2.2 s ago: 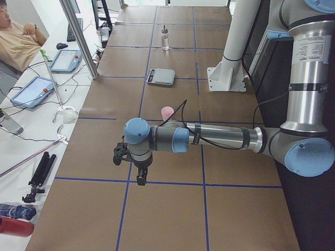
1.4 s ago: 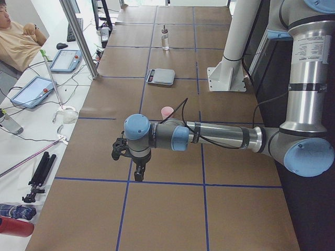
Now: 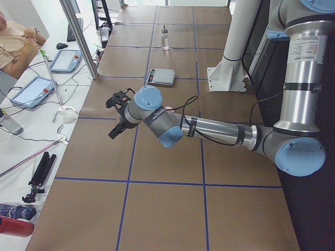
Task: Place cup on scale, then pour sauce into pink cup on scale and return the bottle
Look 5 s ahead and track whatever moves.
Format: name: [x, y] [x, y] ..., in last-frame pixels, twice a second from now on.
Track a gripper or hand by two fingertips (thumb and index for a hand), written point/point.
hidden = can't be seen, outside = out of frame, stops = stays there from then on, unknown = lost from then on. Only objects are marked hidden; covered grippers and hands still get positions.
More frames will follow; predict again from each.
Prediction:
pink cup: [167, 114] [167, 114] [167, 114] [167, 114] [167, 114] [167, 114] [167, 106] [163, 84] [162, 70] stops
hand on the left: [35, 42]/[41, 47] [31, 41]/[36, 42] [27, 39]/[32, 38] [24, 37]/[28, 36] [22, 36]/[26, 34] [22, 35]/[26, 33] [22, 37]/[26, 36] [24, 38]/[29, 38] [25, 39]/[31, 40] [26, 38]/[31, 40] [25, 35]/[30, 35]
hand on the right: [27, 36]/[23, 36] [24, 36]/[19, 34] [23, 36]/[17, 33] [24, 36]/[20, 33] [25, 35]/[22, 33] [26, 35]/[23, 33] [24, 33]/[20, 31] [18, 28]/[14, 24] [15, 25]/[9, 19] [15, 24]/[9, 19] [21, 31]/[17, 28]
robot's left gripper: [113, 135]/[127, 124] [132, 125]/[140, 111] [155, 120]/[156, 109] [164, 123]/[164, 114] [167, 120]/[168, 112] [168, 118]/[168, 115] [167, 111]/[167, 111] [162, 79]/[162, 79] [162, 69]/[162, 68] [164, 70]/[164, 70] [165, 71]/[165, 70]

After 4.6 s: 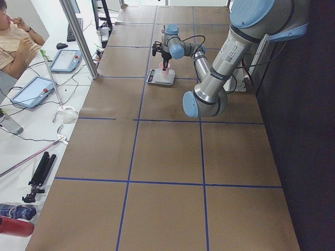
hand on the left: [26, 38]/[31, 40] [24, 34]/[29, 33] [24, 35]/[29, 35] [25, 36]/[30, 37] [25, 37]/[30, 38] [26, 38]/[30, 37] stops
hand on the right: [15, 24]/[8, 19] [24, 33]/[20, 32] [25, 34]/[22, 33] [26, 34]/[23, 33] [25, 35]/[22, 33] [24, 35]/[20, 34] [23, 36]/[20, 35] [22, 35]/[19, 34] [22, 35]/[18, 33] stops
robot's left gripper: [164, 71]/[164, 70] [165, 71]/[165, 69] [164, 71]/[166, 62] [148, 76]/[154, 68] [122, 111]/[133, 102] [128, 157]/[136, 141] [134, 165]/[142, 149] [136, 166]/[143, 150] [136, 166]/[143, 149] [141, 168]/[147, 150] [152, 173]/[157, 155]
robot's right gripper: [159, 2]/outside [159, 2]/outside [159, 1]/outside [161, 3]/outside [169, 18]/[169, 14] [174, 31]/[174, 26] [175, 37]/[174, 32] [172, 43]/[172, 37] [170, 44]/[170, 39] stops

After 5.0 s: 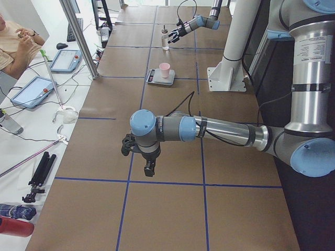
clear glass sauce bottle: [165, 39] [165, 39] [165, 39] [164, 38] [163, 37] [162, 36] [161, 39] [161, 41] [160, 43] [160, 46] [161, 49]
robot's right gripper: [168, 43]/[168, 37] [165, 43]/[165, 37] [162, 44]/[163, 38] [161, 42]/[161, 38] [160, 39]/[160, 34] [159, 40]/[158, 34] [158, 42]/[156, 35] [157, 47]/[156, 38] [157, 51]/[155, 42] [156, 53]/[156, 45] [158, 54]/[157, 46]

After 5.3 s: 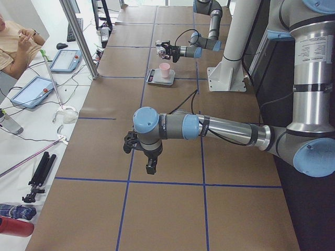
hand on the right: [22, 35]/[18, 33] [22, 34]/[18, 32] [22, 34]/[18, 32] [21, 33]/[18, 31] [17, 28]/[13, 23] [16, 25]/[11, 20] [19, 28]/[15, 25] [22, 31]/[19, 29] stops

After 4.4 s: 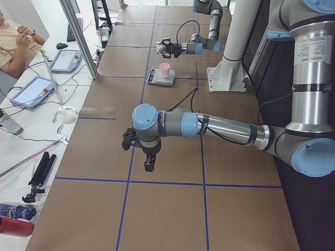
clear glass sauce bottle: [160, 49] [158, 49] [156, 49] [154, 47] [155, 37] [159, 38] [163, 39] [164, 40] stops
hand on the left: [20, 35]/[25, 34] [20, 35]/[25, 34] [20, 35]/[25, 34] [20, 35]/[25, 34] [22, 36]/[27, 34] [23, 36]/[27, 35] [24, 36]/[28, 35] [25, 37]/[29, 36] [27, 38]/[31, 38] [29, 39]/[34, 40] [33, 41]/[38, 42]
hand on the right: [21, 32]/[17, 31] [22, 32]/[19, 31] [24, 32]/[20, 31] [23, 32]/[20, 31] [24, 32]/[21, 31] [24, 32]/[22, 31] [25, 32]/[22, 31] [26, 33]/[23, 32] [27, 34]/[24, 32] [29, 35]/[25, 33] [30, 36]/[26, 33]
robot's left gripper: [152, 168]/[157, 150] [152, 168]/[157, 150] [153, 169]/[158, 151] [156, 176]/[162, 158] [155, 177]/[162, 158] [153, 175]/[160, 157] stops
robot's right gripper: [158, 53]/[157, 45] [158, 56]/[157, 48] [153, 54]/[152, 47] [150, 50]/[149, 44] [151, 43]/[151, 38] [157, 40]/[158, 36] [160, 42]/[161, 38] [160, 45]/[161, 40] stops

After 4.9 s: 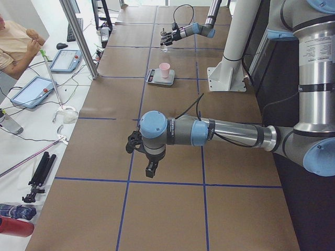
robot's right gripper: [161, 45]/[161, 40] [161, 45]/[161, 40] [161, 45]/[161, 41] [162, 46]/[162, 40] [162, 45]/[162, 39] [162, 44]/[163, 38] [166, 42]/[165, 37] [172, 38]/[171, 33] [172, 34]/[171, 28] [163, 27]/[162, 19] [152, 19]/[151, 11]

